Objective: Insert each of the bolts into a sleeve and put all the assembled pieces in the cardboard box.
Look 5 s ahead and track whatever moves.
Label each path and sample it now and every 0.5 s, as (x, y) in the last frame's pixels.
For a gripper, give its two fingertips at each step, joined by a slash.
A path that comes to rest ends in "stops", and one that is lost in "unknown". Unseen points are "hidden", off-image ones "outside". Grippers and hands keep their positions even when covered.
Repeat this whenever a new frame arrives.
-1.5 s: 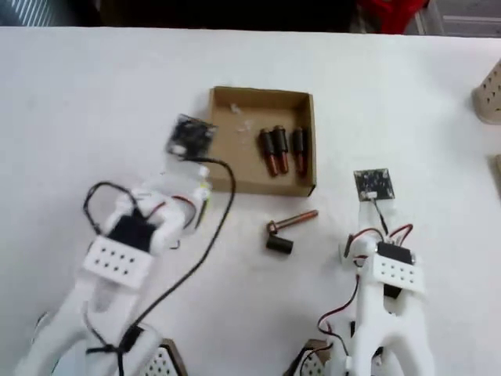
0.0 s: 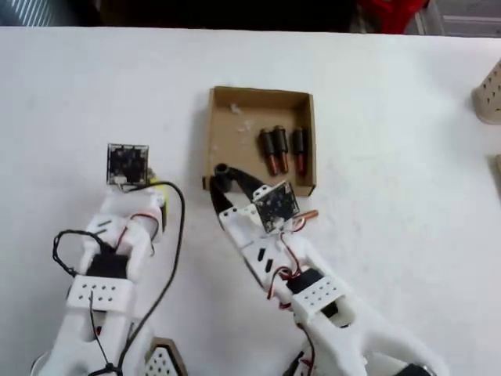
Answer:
copper bolt: (147, 175) (148, 178) (149, 182) (153, 160) (167, 142) (185, 144) (200, 156) (205, 167) (209, 180) (210, 189) (211, 194)
black sleeve: (222, 177) (227, 185) (231, 193) (231, 193) (227, 196) (225, 197) (222, 200) (217, 205) hidden hidden (215, 211)
left gripper: (140, 175)/(150, 175) (142, 179)/(152, 179) (143, 183)/(153, 183) (148, 160)/(159, 160) (160, 142)/(174, 143) (178, 145)/(193, 148) (193, 158)/(209, 162) (198, 169)/(212, 172) (202, 182)/(216, 185) (203, 189)/(217, 192) (203, 193)/(218, 197)
right gripper: (213, 179)/(231, 168) (217, 187)/(235, 177) (222, 194)/(239, 185) (222, 194)/(239, 185) (217, 197)/(235, 187) (216, 199)/(233, 189) (213, 202)/(229, 191) (209, 206)/(224, 195) (208, 208)/(223, 197) (208, 210)/(224, 199) (208, 211)/(225, 201)

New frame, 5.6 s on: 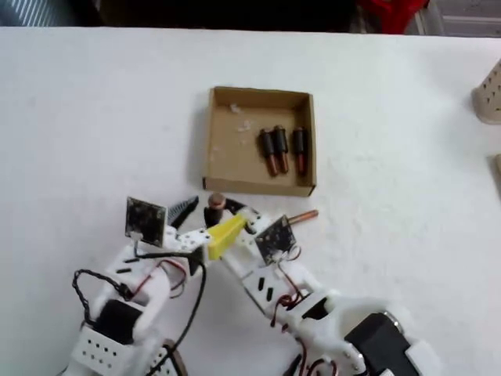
copper bolt: (217, 205) (218, 201) (221, 200) (225, 199) (234, 194) (271, 169) (283, 172) (278, 146) (264, 130) hidden hidden
black sleeve: (215, 214) (216, 208) (220, 207) (223, 205) (233, 200) (269, 177) (281, 182) (278, 153) hidden hidden hidden
left gripper: (197, 198)/(245, 216) (179, 201)/(229, 206) (162, 193)/(193, 195) (145, 186)/(157, 184) (117, 208)/(124, 206) (121, 227)/(130, 226) (122, 235)/(132, 235) stops
right gripper: (207, 210)/(225, 200) (207, 207)/(225, 196) (211, 204)/(229, 195) (214, 202)/(233, 194) (223, 195)/(244, 188) (259, 172)/(281, 169) (272, 178)/(291, 174) (268, 155)/(287, 150) (259, 141)/(276, 135) (254, 143)/(270, 138) (250, 143)/(268, 139)

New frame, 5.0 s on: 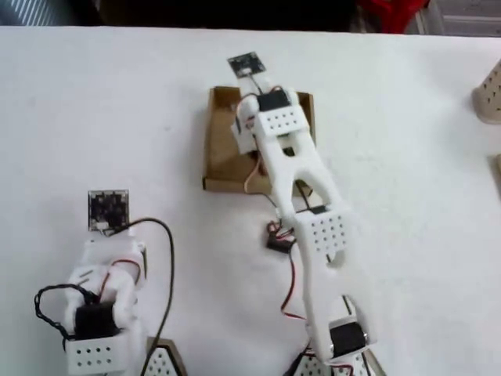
left gripper: (122, 237)/(132, 236) (122, 237)/(132, 236) (122, 237)/(132, 236) (122, 237)/(132, 236) (122, 237)/(132, 236) (122, 237)/(132, 236) (122, 237)/(132, 236) (122, 236)/(132, 235) (128, 221)/(137, 220) (131, 209)/(140, 208) (150, 213)/(160, 214)
right gripper: (250, 143)/(268, 139) (253, 143)/(276, 138) (263, 152)/(286, 147) (279, 197)/(301, 190) (284, 245)/(306, 233) (279, 254)/(294, 235) (275, 253)/(286, 236) (295, 245)/(308, 235) (324, 244)/(339, 239) (337, 245)/(353, 242) (337, 244)/(353, 241)

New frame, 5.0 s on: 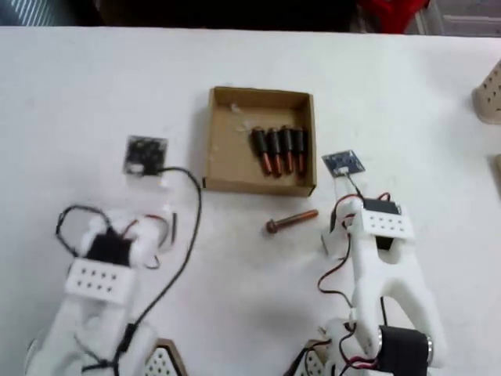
copper bolt: (292, 221) (292, 221) (292, 221) (292, 221) (292, 221) (291, 211) (290, 202) hidden hidden hidden hidden
left gripper: (150, 213)/(160, 214) (229, 216)/(246, 219) (272, 224)/(297, 235) (273, 220)/(292, 228) (272, 222)/(285, 229) (268, 214)/(283, 219) (265, 207)/(280, 208) (269, 210)/(300, 209) (281, 217)/(319, 219) (290, 222)/(327, 225) (289, 226)/(322, 229)

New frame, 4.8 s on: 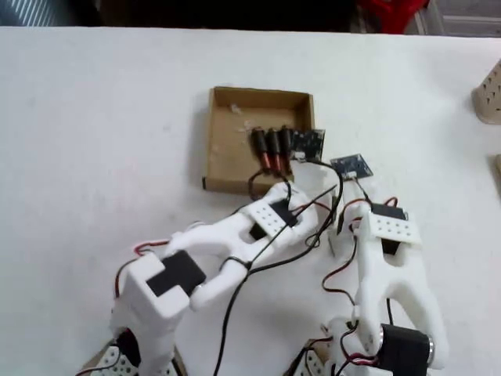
copper bolt: hidden hidden (290, 242) (290, 242) (290, 242) (290, 234) (290, 222) (290, 212) (290, 212) (276, 218) (252, 228)
left gripper: (292, 224)/(328, 227) (285, 229)/(312, 232) (279, 233)/(296, 237) (274, 234)/(293, 238) (270, 235)/(290, 238) (267, 233)/(292, 235) (266, 228)/(297, 229) (266, 223)/(301, 222) (269, 219)/(305, 212) (259, 220)/(291, 214) (241, 226)/(265, 223)
right gripper: (344, 246)/(359, 244) (344, 246)/(359, 244) (344, 246)/(359, 244) (350, 246)/(366, 245) (356, 247)/(372, 246) stops

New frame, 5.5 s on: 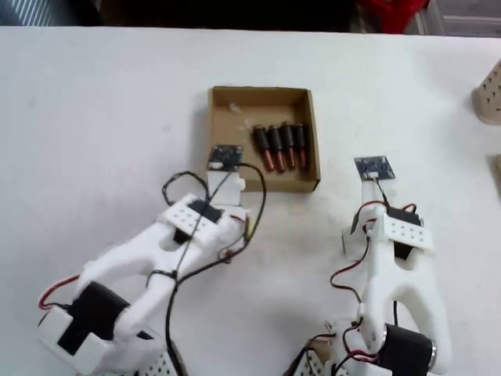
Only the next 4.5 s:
copper bolt: (228, 237) (222, 234) (216, 231) (214, 230) (207, 225) (179, 208) (178, 207) stops
black sleeve: hidden hidden hidden hidden hidden hidden (301, 224) (271, 206) (255, 191) (242, 193)
left gripper: (223, 231)/(239, 233) (217, 228)/(231, 231) (211, 224)/(224, 228) (210, 220)/(222, 224) (203, 214)/(216, 217) (174, 200)/(187, 201) (172, 198)/(185, 199) stops
right gripper: (357, 246)/(373, 246) (357, 246)/(373, 246) (357, 246)/(373, 246) (357, 246)/(373, 246) (354, 246)/(370, 246) (335, 248)/(351, 244) (299, 232)/(318, 224) (261, 207)/(280, 198) (245, 190)/(264, 182) (232, 192)/(251, 184)

